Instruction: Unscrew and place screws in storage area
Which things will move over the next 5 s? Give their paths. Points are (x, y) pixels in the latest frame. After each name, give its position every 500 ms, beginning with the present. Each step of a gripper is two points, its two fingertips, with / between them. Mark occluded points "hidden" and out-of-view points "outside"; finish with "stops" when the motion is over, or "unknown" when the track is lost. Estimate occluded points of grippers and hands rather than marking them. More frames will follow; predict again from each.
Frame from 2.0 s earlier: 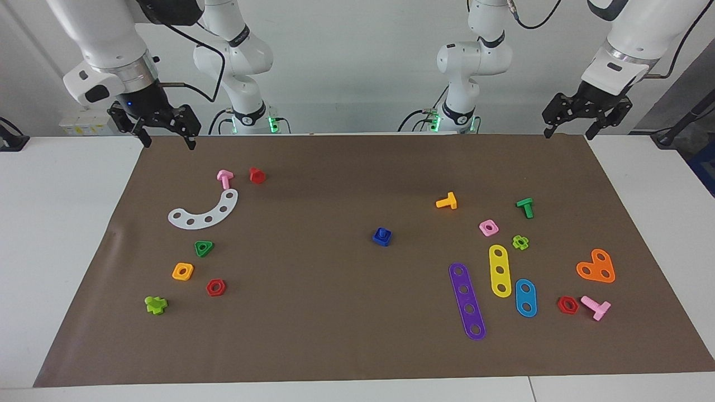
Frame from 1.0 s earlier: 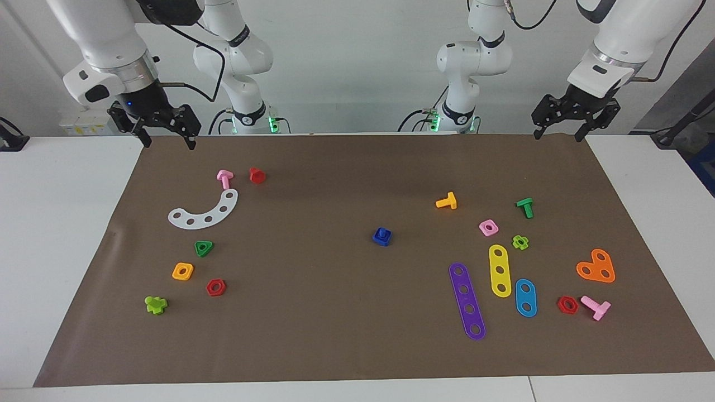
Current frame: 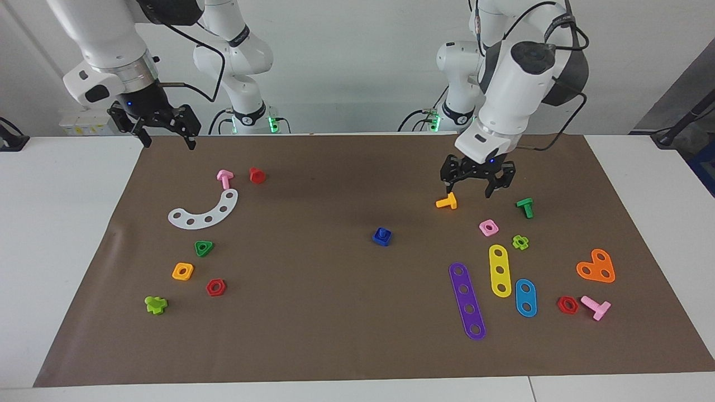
blue square nut: (382, 234) (382, 234) (382, 234) (382, 234) (382, 234) (381, 234) (381, 234) (397, 225) (424, 226) (454, 238) (460, 241)
robot's left gripper: (451, 191)/(487, 194) (409, 215)/(443, 221) (384, 223)/(415, 230) (370, 226)/(400, 233) (366, 226)/(393, 233) (368, 230)/(393, 236) (373, 233)/(388, 237) (385, 223)/(401, 225) (441, 233)/(456, 233) (455, 237)/(469, 237) (467, 230)/(499, 231)
robot's right gripper: (149, 144)/(191, 147) (149, 144)/(191, 147) (149, 144)/(191, 147) (149, 144)/(191, 147) (149, 144)/(191, 147) (149, 144)/(191, 147) (149, 144)/(191, 147) (149, 144)/(191, 147) (150, 146)/(192, 148) (237, 192)/(276, 192) (345, 228)/(378, 230)

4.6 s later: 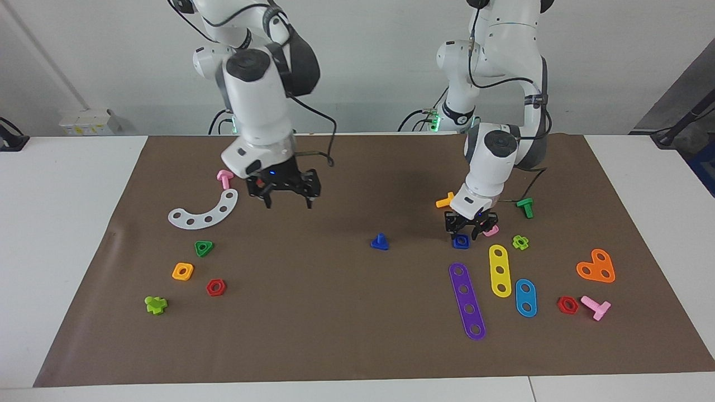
blue triangle-head screw: (380, 241) (380, 241) (380, 241) (380, 241) (382, 241) (352, 240) (281, 240) (241, 245) (234, 250) stops
robot's left gripper: (455, 237)/(472, 237) (476, 225)/(509, 226) (530, 177)/(569, 179) (555, 153)/(596, 155) stops
robot's right gripper: (269, 205)/(307, 206) (357, 228)/(389, 229) (370, 241)/(394, 241) (373, 242)/(389, 242) (377, 242)/(384, 242) (361, 242)/(368, 242) (253, 237)/(260, 237) (227, 246)/(234, 246) (225, 246)/(236, 246) (200, 236)/(234, 238) (152, 169)/(191, 176)

